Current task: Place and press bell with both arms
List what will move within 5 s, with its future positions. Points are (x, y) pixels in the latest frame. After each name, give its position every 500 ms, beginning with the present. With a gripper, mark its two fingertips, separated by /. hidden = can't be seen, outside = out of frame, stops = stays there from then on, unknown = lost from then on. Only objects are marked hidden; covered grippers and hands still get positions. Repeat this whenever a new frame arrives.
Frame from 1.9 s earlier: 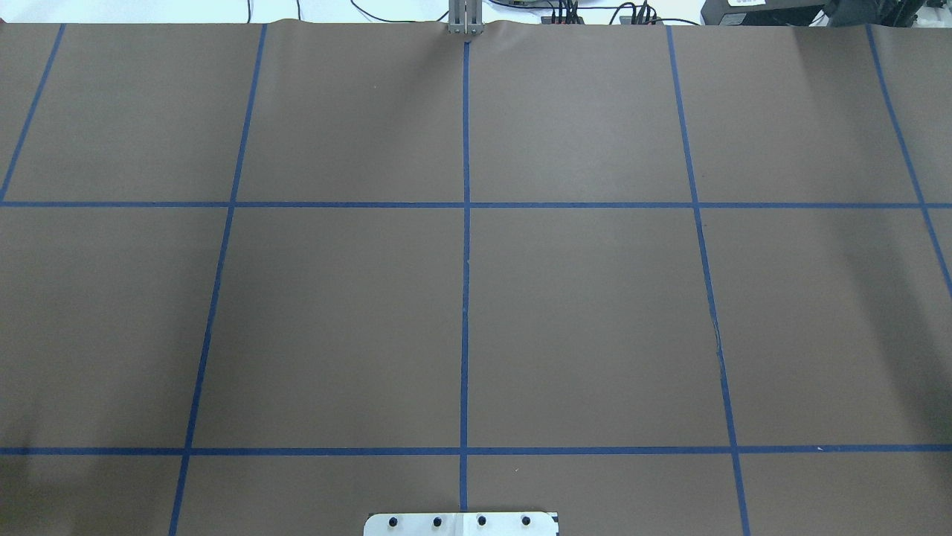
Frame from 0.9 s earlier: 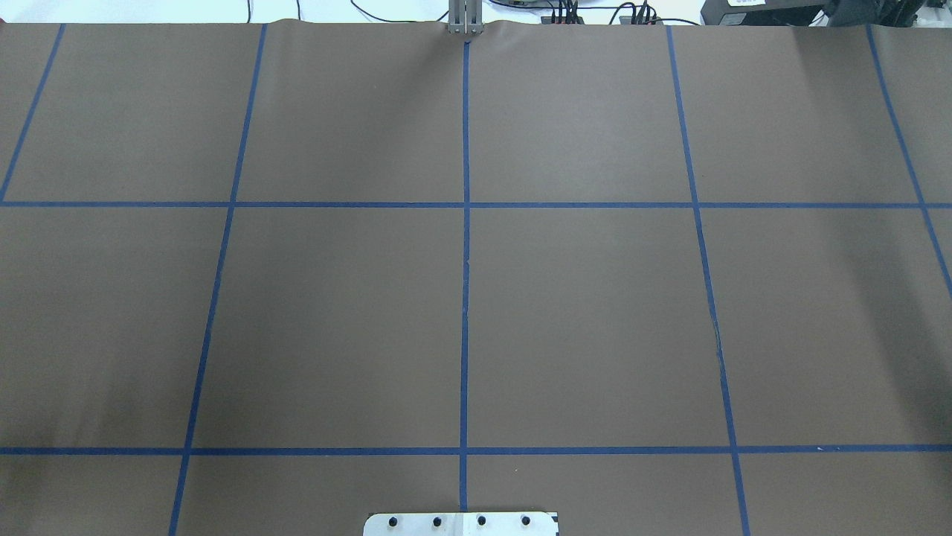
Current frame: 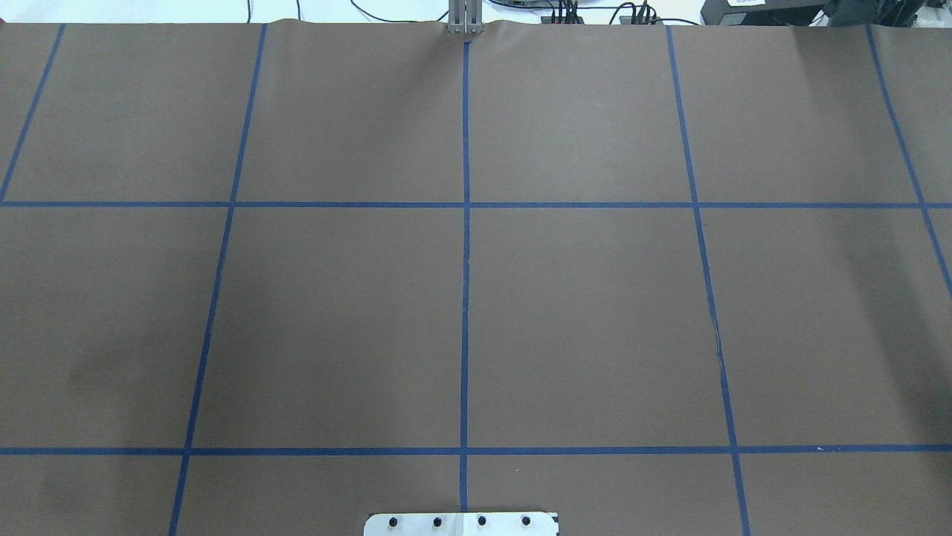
light blue call bell: hidden (125, 225) (236, 176) (311, 147) (387, 150) (446, 181) (458, 200) (462, 210) (466, 215) (468, 221) (469, 223)
robot's left gripper: outside (92, 231)/(144, 216) (234, 159)/(281, 156) (325, 136)/(365, 141) (402, 153)/(437, 160) (439, 178)/(474, 185) (442, 193)/(476, 201) (444, 202)/(477, 210) (449, 206)/(483, 214) (452, 209)/(491, 219) (445, 184)/(494, 195)
robot's right gripper: outside outside outside outside outside outside outside outside outside (941, 143)/outside (867, 119)/(924, 124)

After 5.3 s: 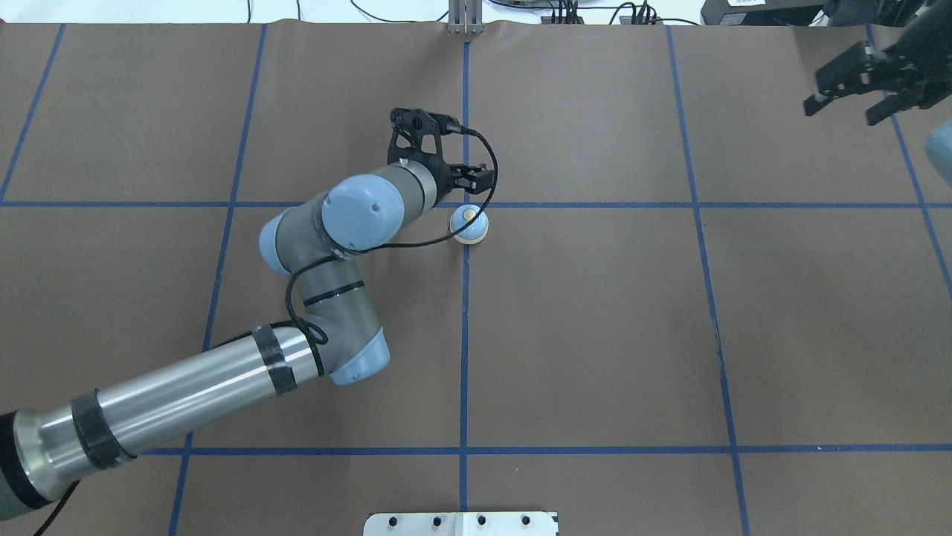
robot's left gripper: (424, 149)/(473, 159) (343, 98)/(393, 104) (210, 93)/(259, 100) (112, 114)/(164, 129) (45, 136)/(102, 156) outside/(55, 173) outside/(51, 177) outside/(51, 177) outside/(51, 177) outside/(25, 191) outside
robot's right gripper: (781, 112)/(839, 122) (647, 131)/(707, 140) (543, 151)/(567, 156) (487, 171)/(487, 171) (470, 191)/(470, 191) (468, 202)/(468, 202) (470, 210)/(470, 210) (471, 214)/(471, 214) (464, 203)/(464, 203) (480, 183)/(495, 184) (603, 171)/(659, 169)

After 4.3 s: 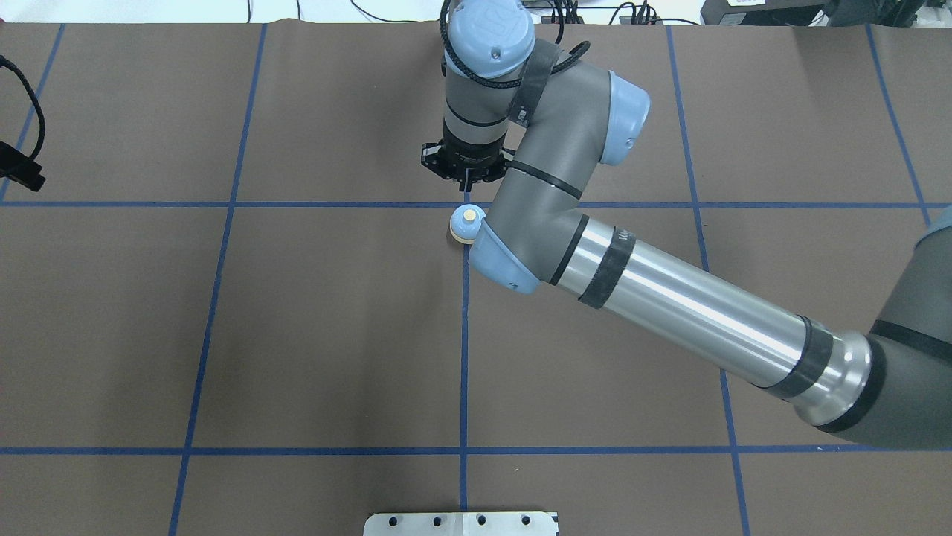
robot's left gripper: outside/(40, 184) outside outside outside outside outside outside stops
robot's right gripper: (467, 187)/(467, 187) (554, 173)/(602, 174) (727, 170)/(785, 163) (918, 195)/outside outside outside outside outside outside outside outside

